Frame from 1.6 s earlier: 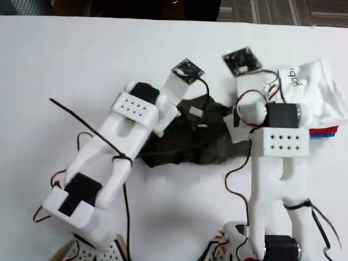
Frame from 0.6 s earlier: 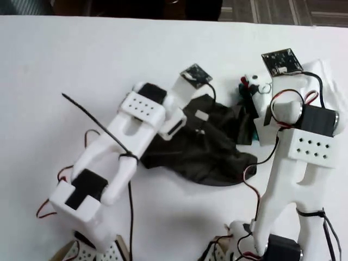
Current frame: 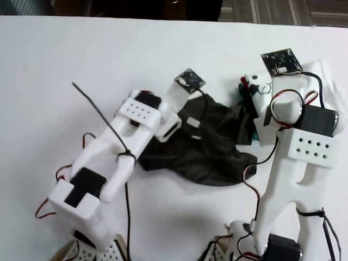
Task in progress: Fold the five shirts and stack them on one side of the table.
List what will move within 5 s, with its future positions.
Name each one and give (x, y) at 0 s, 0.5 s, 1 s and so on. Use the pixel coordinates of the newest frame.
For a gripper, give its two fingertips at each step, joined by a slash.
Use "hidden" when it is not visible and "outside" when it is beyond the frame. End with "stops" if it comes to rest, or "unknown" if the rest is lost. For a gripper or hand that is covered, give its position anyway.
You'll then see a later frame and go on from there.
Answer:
dark printed T-shirt: (197, 140) (189, 138) (182, 135) (158, 133) (133, 132) (124, 129) (125, 125) (128, 108) (118, 111) (114, 120) (114, 125)
left gripper: (170, 141)/(154, 126) (148, 128)/(139, 118) (127, 114)/(123, 111) (96, 118)/(93, 115) (65, 123)/(62, 119) (54, 122)/(52, 118) (58, 118)/(55, 114) (59, 92)/(56, 88) (47, 89)/(44, 85) (36, 111)/(34, 107) (31, 127)/(29, 123)
right gripper: (257, 144)/(263, 124) (247, 143)/(253, 123) (238, 142)/(243, 123) (191, 146)/(197, 130) (145, 150)/(151, 136) (142, 142)/(147, 133) (167, 127)/(170, 123) (188, 105)/(190, 101) (178, 115)/(181, 110) (167, 129)/(172, 117) (166, 135)/(172, 118)

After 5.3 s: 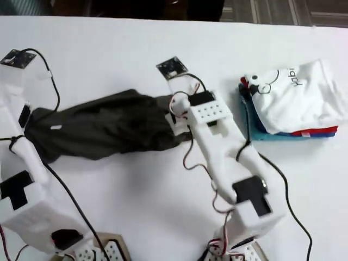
dark printed T-shirt: (114, 125) (114, 125) (114, 125) (114, 125) (114, 125) (114, 125) (115, 124) (123, 111) (131, 114) (140, 118) (140, 119)
left gripper: (31, 127)/(29, 123) (31, 127)/(29, 123) (31, 127)/(29, 123) (31, 127)/(29, 123) (31, 127)/(29, 123) (31, 127)/(29, 123) (31, 127)/(29, 123) (42, 102)/(40, 98) (58, 113)/(53, 101) (74, 125)/(66, 105) (93, 121)/(84, 103)
right gripper: (172, 133)/(177, 116) (171, 131)/(176, 114) (173, 133)/(176, 113) (172, 133)/(175, 113) (168, 134)/(170, 119) (167, 126)/(169, 122) (171, 114)/(173, 110) (208, 80)/(210, 76) (216, 80)/(218, 75) (223, 79)/(226, 74) (223, 83)/(226, 79)

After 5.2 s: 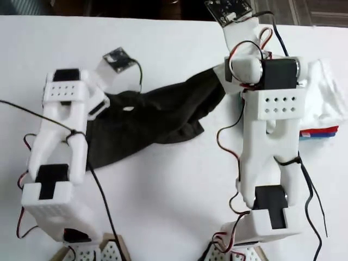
left gripper: (100, 120)/(91, 102) (95, 121)/(86, 106) (95, 109)/(86, 95) (99, 113)/(91, 99) (99, 113)/(94, 104) (98, 109)/(96, 105) (99, 109)/(97, 105) (100, 109)/(97, 105) (100, 111)/(97, 107) (99, 120)/(95, 113) (101, 126)/(93, 110)

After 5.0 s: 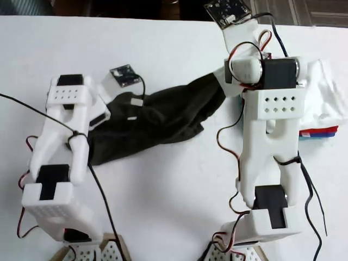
dark printed T-shirt: (142, 119) (143, 119) (143, 118) (144, 115) (149, 102) (155, 89) (164, 92) (181, 121) (198, 151) (194, 165) (194, 168)
left gripper: (101, 126)/(93, 110) (105, 125)/(97, 109) (105, 118)/(98, 105) (99, 110)/(96, 106) (76, 104)/(74, 99) (54, 97)/(51, 93) (34, 98)/(32, 93) (19, 108)/(17, 103) (4, 119)/(3, 113) (7, 137)/(5, 132) (7, 141)/(5, 135)
right gripper: (223, 88)/(226, 84) (223, 88)/(226, 84) (223, 88)/(226, 84) (226, 82)/(228, 78) (237, 57)/(240, 54) (248, 32)/(253, 29) (267, 37)/(273, 35) (300, 89)/(306, 88) (332, 141)/(338, 141) (340, 166)/(345, 166) (341, 171)/(346, 171)

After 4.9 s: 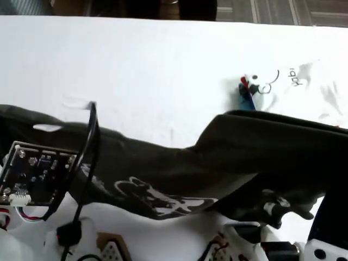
dark printed T-shirt: (194, 165) (196, 181) (193, 148) (158, 100) (156, 104) (155, 108) (157, 114) (157, 119) (158, 124) (160, 129) (160, 131)
left gripper: (7, 137)/(4, 132) (10, 154)/(7, 150) (5, 130)/(3, 125) (42, 74)/(40, 70) (57, 69)/(54, 64) (69, 66)/(67, 62) (73, 78)/(71, 74) (73, 91)/(71, 87) (73, 107)/(71, 102) (76, 132)/(73, 127) (76, 145)/(74, 140)
right gripper: (340, 165)/(345, 165) (344, 197)/(347, 197) (320, 87)/(326, 87) (246, 4)/(252, 2) (229, 22)/(233, 19) (214, 40)/(216, 36) (207, 55)/(210, 51) (218, 63)/(220, 59) (224, 70)/(226, 65) (228, 82)/(230, 77) (229, 104)/(232, 99)

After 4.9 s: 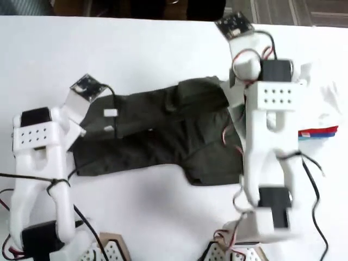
left gripper: (76, 143)/(73, 139) (77, 152)/(74, 147) (78, 160)/(76, 156) (79, 167)/(77, 163) (81, 170)/(78, 165) (79, 163)/(71, 147) (72, 124)/(63, 107) (85, 119)/(79, 103) (84, 114)/(80, 100) (82, 109)/(78, 96) (79, 107)/(74, 92)
right gripper: (229, 99)/(231, 95) (231, 123)/(233, 118) (234, 147)/(236, 142) (234, 165)/(236, 161) (231, 177)/(233, 172) (235, 174)/(239, 158) (218, 138)/(224, 121) (204, 109)/(210, 95) (209, 103)/(213, 89) (214, 96)/(218, 82) (212, 86)/(218, 71)

